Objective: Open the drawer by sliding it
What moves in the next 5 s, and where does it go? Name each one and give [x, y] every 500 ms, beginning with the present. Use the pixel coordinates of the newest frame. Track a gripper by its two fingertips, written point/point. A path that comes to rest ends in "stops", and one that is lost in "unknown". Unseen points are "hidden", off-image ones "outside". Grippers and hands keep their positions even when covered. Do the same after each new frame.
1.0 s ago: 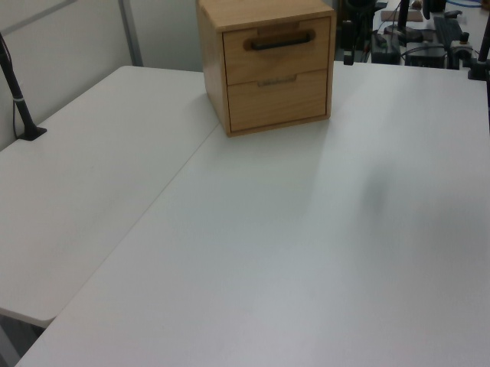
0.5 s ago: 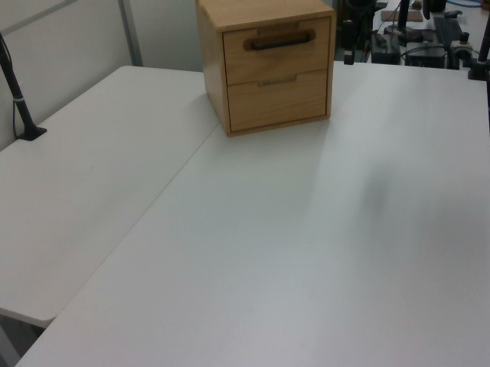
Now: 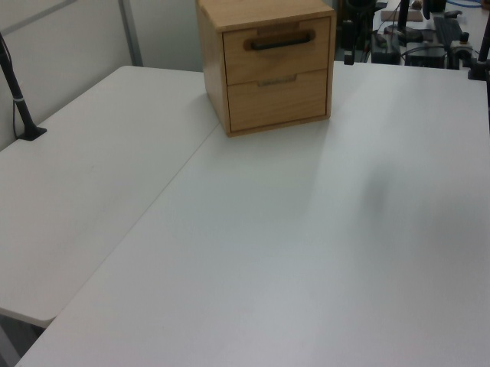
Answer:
wooden drawer with black handle: [276, 50] [276, 50] [276, 50] [276, 50] [276, 50] [276, 50] [277, 51] [278, 53] [283, 60] [286, 64] [290, 66]
gripper: [360, 51]/[349, 65] [357, 52]/[343, 65] [326, 54]/[314, 69] [300, 39]/[298, 64] [284, 33]/[286, 60] [285, 39]/[287, 54] [285, 44]/[286, 50] [286, 46]/[287, 52] [297, 57]/[297, 63] [301, 65]/[301, 71] [305, 72]/[305, 79]

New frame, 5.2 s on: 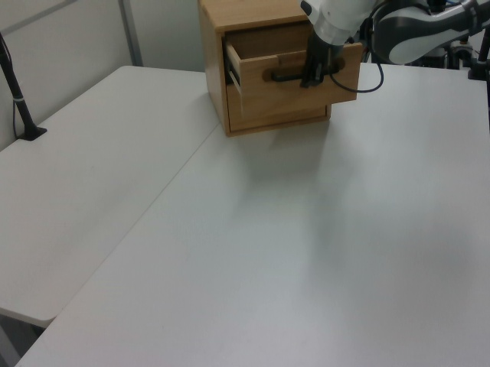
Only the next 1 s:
gripper: [305, 74]/[304, 85] [335, 60]/[328, 79] [377, 56]/[366, 72]

